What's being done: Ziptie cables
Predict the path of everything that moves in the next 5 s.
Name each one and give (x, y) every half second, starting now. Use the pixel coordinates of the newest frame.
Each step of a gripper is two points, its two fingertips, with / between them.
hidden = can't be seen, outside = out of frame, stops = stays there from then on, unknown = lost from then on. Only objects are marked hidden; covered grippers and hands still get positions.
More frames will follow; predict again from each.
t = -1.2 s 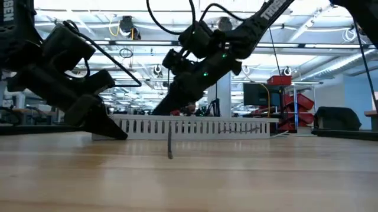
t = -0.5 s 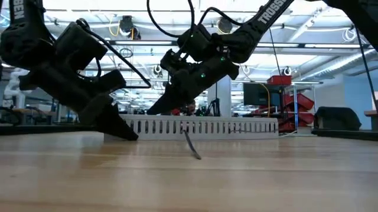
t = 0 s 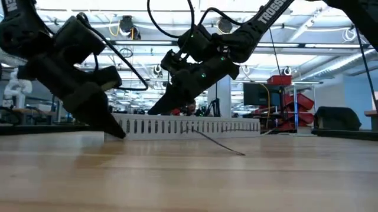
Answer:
grey slotted cable duct: (182, 127) (182, 127) (193, 127) (199, 127) stops
black zip tie: (213, 140) (211, 140) (213, 139) (223, 137) (227, 137) stops
thin cable bundle: (243, 130) (243, 130) (250, 130) (254, 131) (257, 131) stops
left gripper: (124, 137)/(122, 133) (99, 118)/(102, 114) (103, 120)/(108, 116) (108, 118)/(113, 112) (110, 116)/(115, 110) (123, 83)/(129, 75) (142, 51)/(144, 40) (140, 44)/(141, 29) (116, 49)/(115, 34) (107, 58)/(104, 43) (106, 55)/(101, 42)
right gripper: (147, 113)/(150, 116) (148, 114)/(151, 117) (194, 106)/(197, 106) (237, 114)/(240, 114) (258, 113)/(261, 113) (246, 91)/(249, 91) (260, 40)/(262, 41) (278, 21)/(279, 23) (280, 22)/(281, 24) (285, 31)/(285, 33) (286, 44)/(287, 46)

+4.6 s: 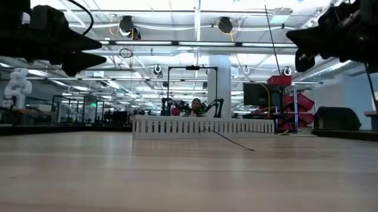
left gripper: (106, 59)/(102, 45) (106, 54)/(101, 42) (105, 52)/(98, 38) (104, 50)/(96, 35) (104, 55)/(97, 40) (103, 71)/(103, 60) (104, 62)/(101, 51) stops
right gripper: (286, 34)/(286, 35) (286, 46)/(287, 49) (291, 36)/(291, 38) (303, 16)/(303, 18) (293, 34)/(293, 36) (291, 54)/(291, 56) (289, 59)/(290, 61) (291, 55)/(291, 58) stops

